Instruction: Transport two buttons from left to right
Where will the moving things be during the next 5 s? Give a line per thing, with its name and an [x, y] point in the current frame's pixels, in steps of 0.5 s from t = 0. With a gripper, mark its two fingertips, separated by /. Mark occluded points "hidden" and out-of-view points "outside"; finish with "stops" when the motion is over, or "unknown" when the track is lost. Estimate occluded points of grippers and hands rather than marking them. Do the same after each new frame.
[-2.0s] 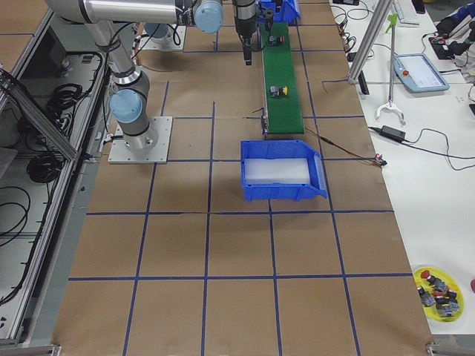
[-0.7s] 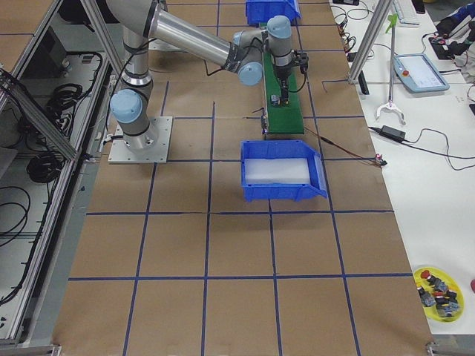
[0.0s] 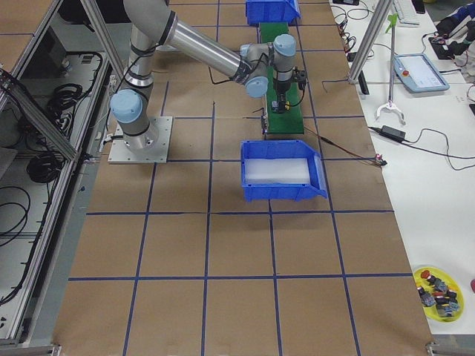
yellow-capped push button: [280, 106] [283, 103] [286, 107] [290, 127] [277, 156] [269, 167] [265, 171] stops
robot's right gripper: [280, 99]/[281, 113] [281, 107]/[281, 114] [285, 103]/[286, 109] [289, 129]/[291, 137] [277, 159]/[279, 167] [266, 167]/[268, 175] [265, 170]/[266, 178] [266, 164]/[269, 181] [274, 154]/[278, 173] [287, 119]/[290, 137] [289, 74]/[291, 89]

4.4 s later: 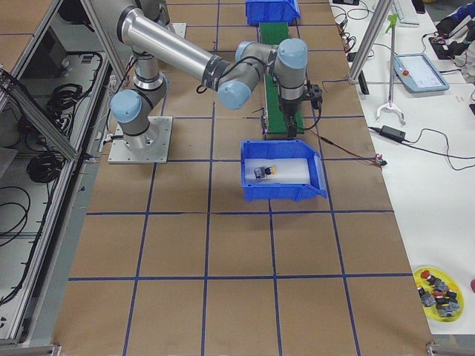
red-capped push button: hidden hidden hidden [282, 90] [282, 94] [283, 98] [284, 100] [286, 101] [289, 101] [293, 117] [296, 139]
robot's right gripper: [286, 126]/[289, 144] [290, 78]/[292, 93] [283, 65]/[284, 80] [283, 74]/[285, 89] [286, 85]/[288, 99] [284, 90]/[286, 104] [280, 95]/[282, 109] [280, 100]/[282, 109] [288, 101]/[289, 107] [293, 116]/[294, 123] [293, 152]/[295, 160]

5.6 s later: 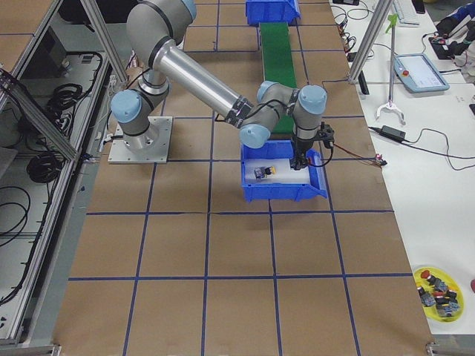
red-capped push button: [300, 163] [298, 167] [296, 172] stops
robot's right gripper: [296, 163]/[298, 171] [294, 169]/[295, 177] [291, 170]/[293, 178] [292, 163]/[295, 180] [296, 151]/[300, 169] [289, 105]/[294, 124] [271, 61]/[272, 78] [258, 42]/[262, 58] [257, 44]/[257, 59] stops

